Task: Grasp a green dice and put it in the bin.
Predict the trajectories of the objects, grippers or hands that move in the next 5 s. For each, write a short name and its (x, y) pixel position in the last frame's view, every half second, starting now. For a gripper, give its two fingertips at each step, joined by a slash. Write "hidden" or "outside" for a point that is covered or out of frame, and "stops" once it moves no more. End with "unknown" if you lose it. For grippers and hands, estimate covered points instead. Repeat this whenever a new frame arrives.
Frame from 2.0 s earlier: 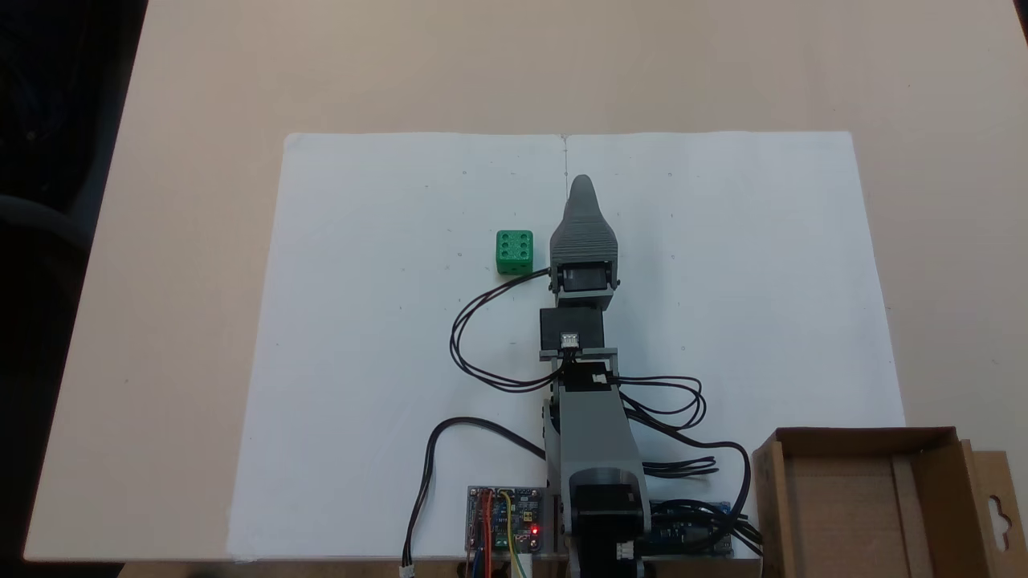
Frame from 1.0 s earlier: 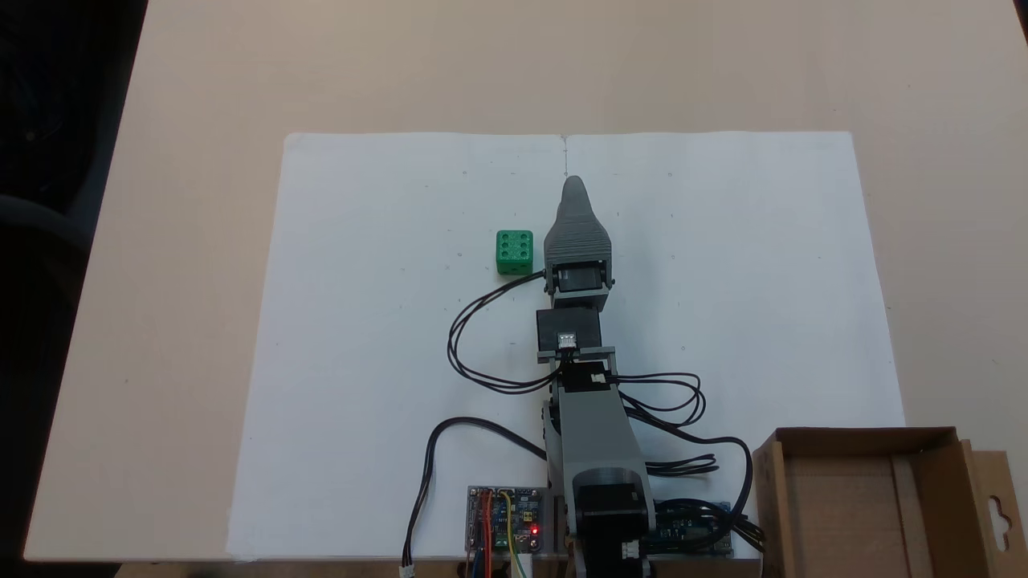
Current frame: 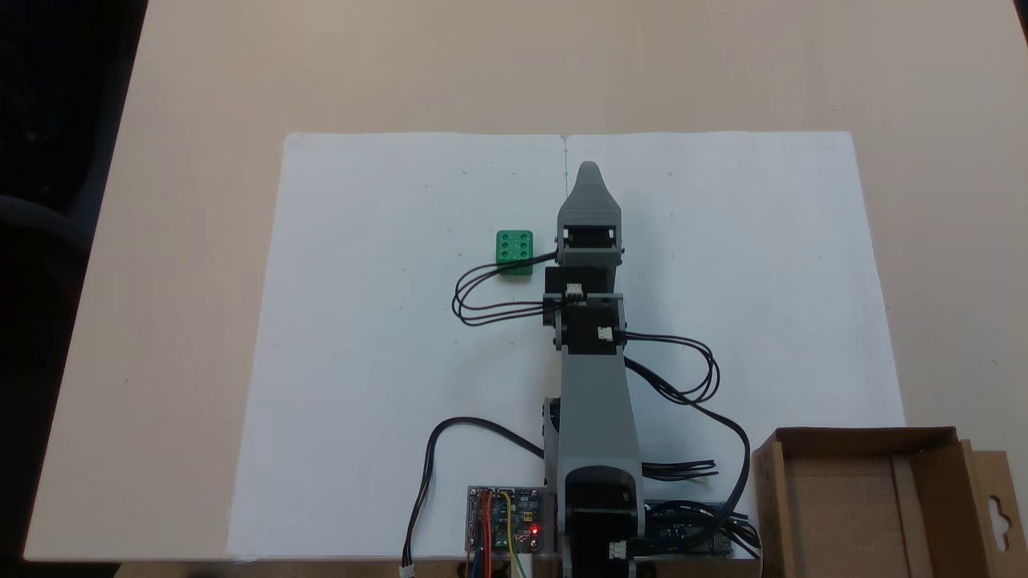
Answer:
gripper: (590, 143)/(583, 188) (561, 191)/(562, 245) (549, 199)/(549, 253) (541, 197)/(534, 249) (531, 206)/(525, 255) (527, 206)/(521, 254) (526, 208)/(518, 255) (517, 214)/(511, 259) (513, 211)/(508, 252) (513, 219)/(508, 255) (511, 231)/(508, 254)

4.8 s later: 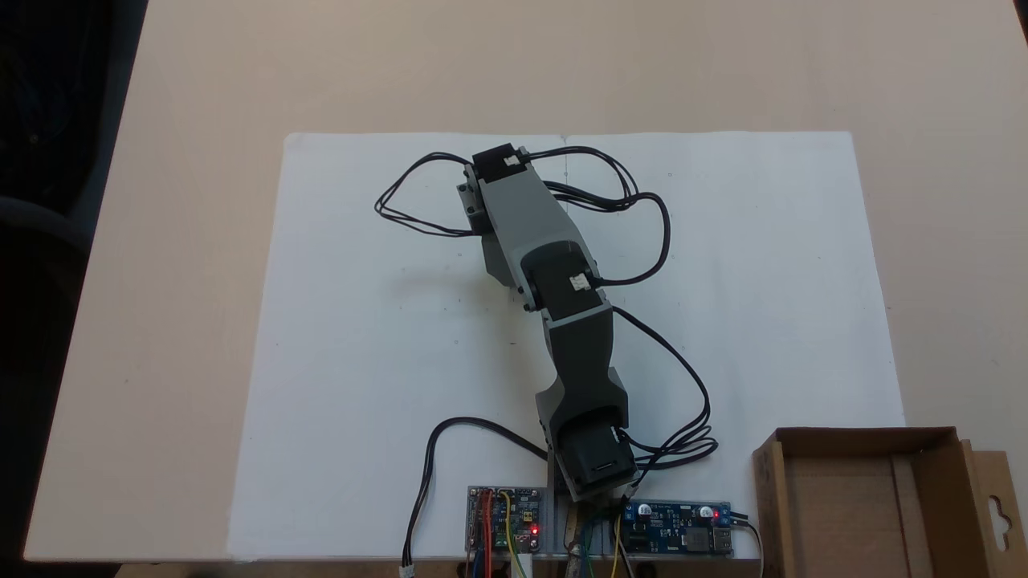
gripper: (512, 218)/(507, 254) (511, 230)/(508, 254) (630, 138)/(614, 161) (812, 146)/(784, 166) (933, 271)/(898, 285) (945, 410)/(907, 416) (946, 470)/(896, 474) (984, 466)/(912, 473) outside/(965, 245) outside/(743, 58) (609, 117)/(601, 170)

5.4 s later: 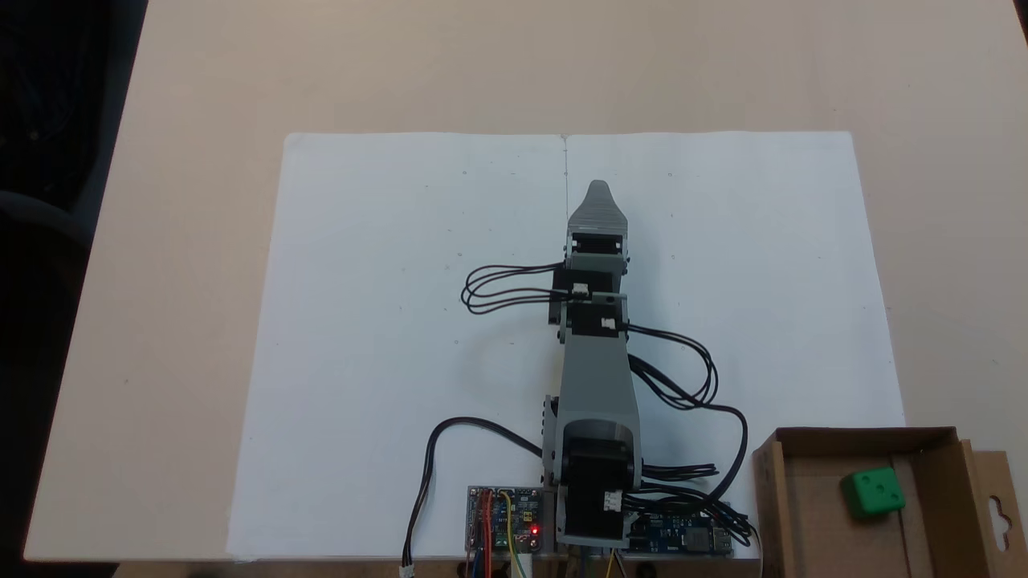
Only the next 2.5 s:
gripper: (600, 167)/(594, 214) (573, 191)/(570, 225) (585, 179)/(579, 197) (594, 179)/(588, 197) stops

